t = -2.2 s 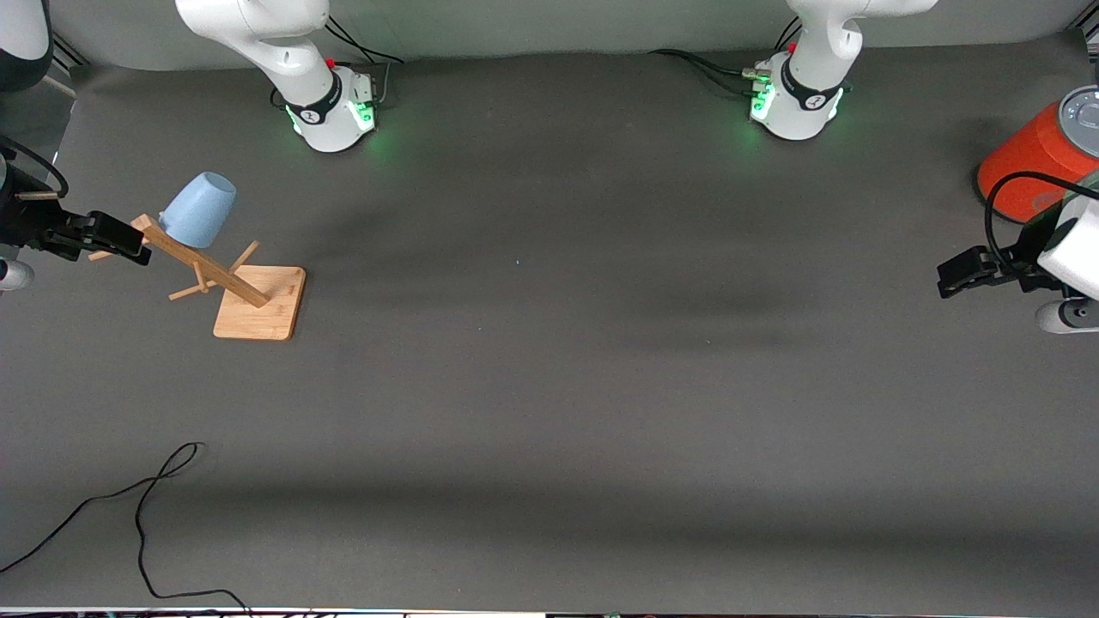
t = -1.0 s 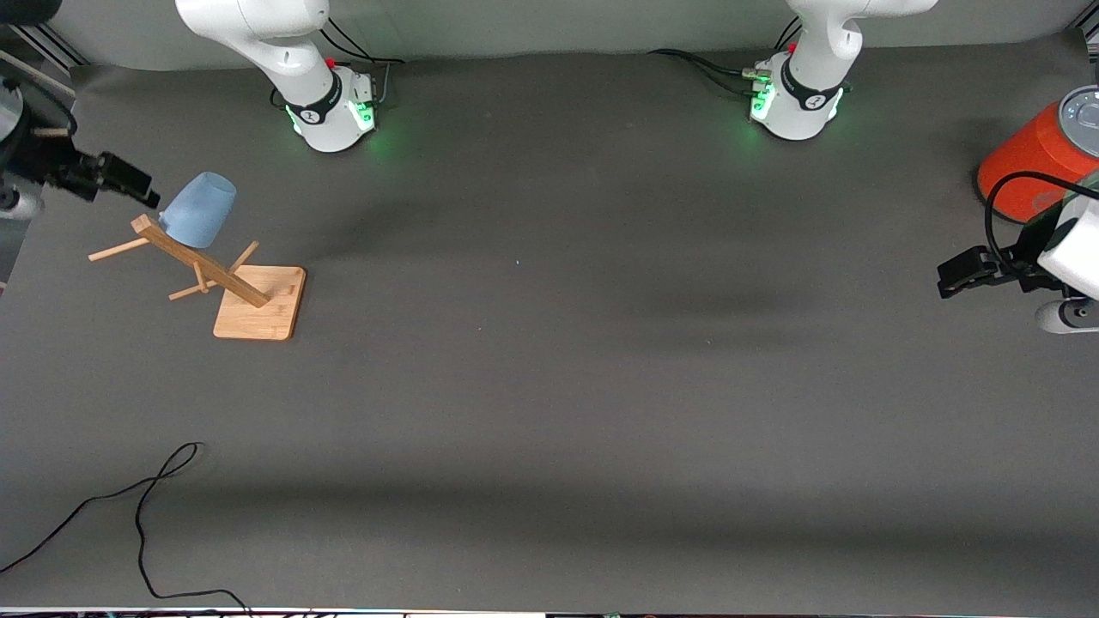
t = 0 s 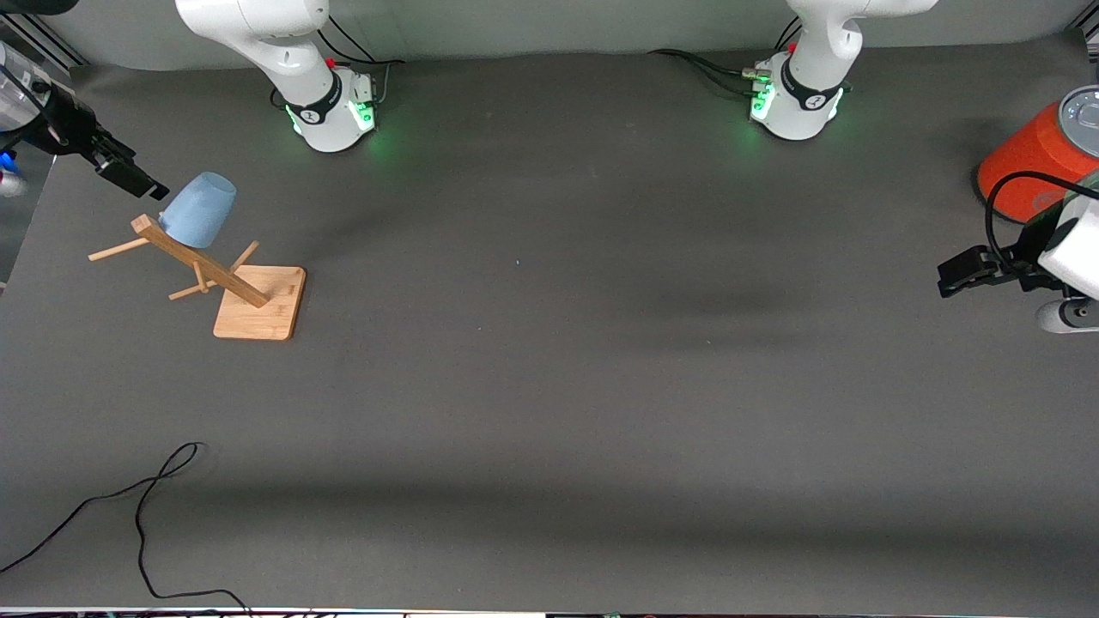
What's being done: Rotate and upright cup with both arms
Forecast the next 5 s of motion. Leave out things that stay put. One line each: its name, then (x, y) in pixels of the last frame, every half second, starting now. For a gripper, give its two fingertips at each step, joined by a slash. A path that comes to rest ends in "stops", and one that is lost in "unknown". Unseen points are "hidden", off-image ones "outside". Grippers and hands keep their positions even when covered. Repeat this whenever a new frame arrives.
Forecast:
light blue cup: (199, 209) (199, 209) (199, 209) (209, 203) (253, 178) (298, 152) (351, 137) (458, 181) (565, 224) (629, 257) (633, 266)
robot's right gripper: (132, 159)/(163, 194) (163, 190)/(192, 224) (184, 198)/(212, 231) (189, 201)/(213, 229) (192, 187)/(214, 216) (230, 147)/(252, 180) (350, 118)/(370, 154) (513, 164)/(526, 205) (612, 211)/(619, 247) (620, 245)/(624, 277) (621, 250)/(624, 283)

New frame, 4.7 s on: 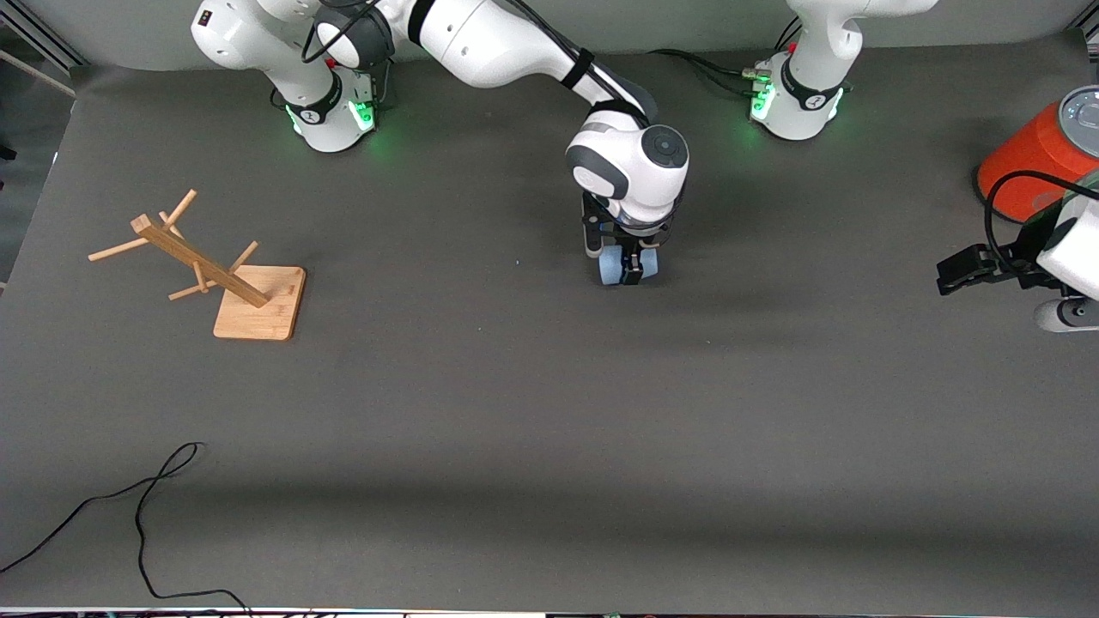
robot's left gripper: (944, 288)/(1019, 283) (943, 288)/(1018, 283) (972, 288)/(1049, 280) (939, 266)/(1014, 262) (850, 241)/(922, 238) (652, 261)/(712, 246) (563, 293)/(613, 278) (604, 292)/(643, 290) (609, 283)/(641, 290) (624, 283)/(643, 289) (636, 281)/(638, 281)
robot's right gripper: (620, 249)/(623, 281) (619, 250)/(623, 288) (622, 253)/(626, 291) (612, 211)/(617, 255) (461, 189)/(483, 245) (277, 209)/(322, 256) (143, 244)/(196, 270) (95, 269)/(155, 275) stops

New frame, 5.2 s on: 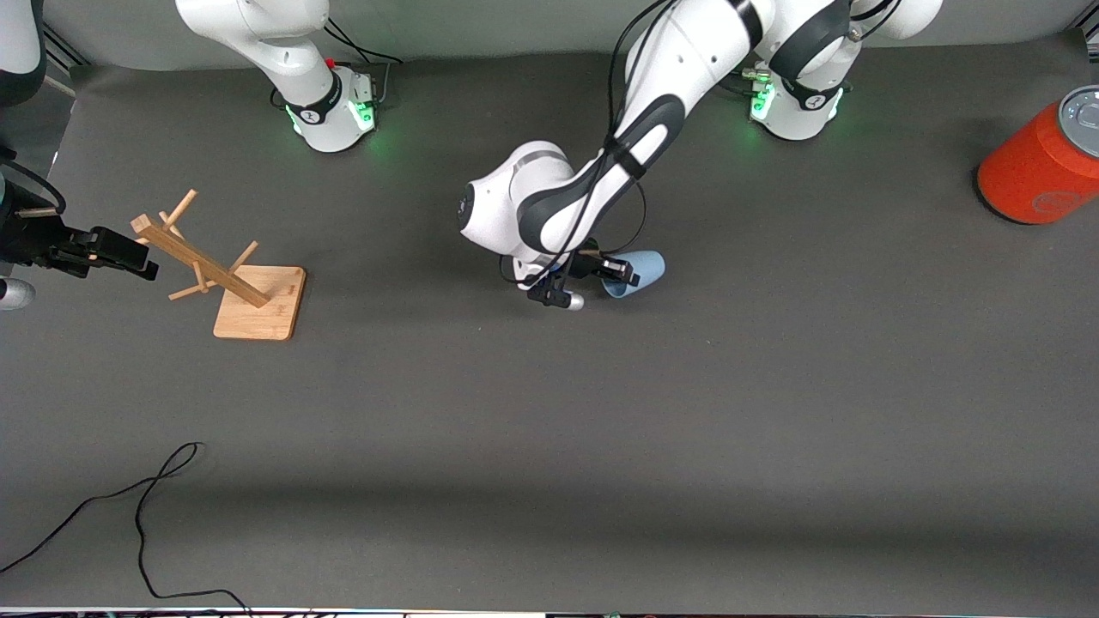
light blue cup: (632, 273) hidden (649, 275) (620, 312) (604, 338) (598, 325) stops
robot's left gripper: (635, 280)/(637, 281) (650, 265)/(654, 265) (690, 267)/(695, 266) (640, 313)/(644, 311) (620, 332)/(623, 330) (605, 335)/(627, 322) (603, 336)/(649, 309) (739, 346)/(796, 318) (893, 284)/(962, 263) (979, 252)/(1053, 237) unknown

